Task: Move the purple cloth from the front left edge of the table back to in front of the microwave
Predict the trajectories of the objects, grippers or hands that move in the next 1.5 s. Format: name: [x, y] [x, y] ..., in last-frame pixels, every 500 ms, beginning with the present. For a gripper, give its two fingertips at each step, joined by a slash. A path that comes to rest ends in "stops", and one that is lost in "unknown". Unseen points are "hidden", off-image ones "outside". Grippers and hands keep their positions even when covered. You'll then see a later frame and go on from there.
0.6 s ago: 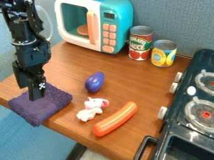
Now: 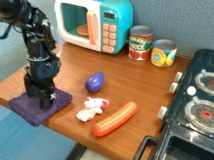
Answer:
purple cloth: [40, 103] [40, 103] [47, 81] [55, 67]
black robot gripper: [33, 97]/[46, 109] [35, 99]/[48, 109] [43, 79]/[57, 85] [51, 65]/[66, 69]

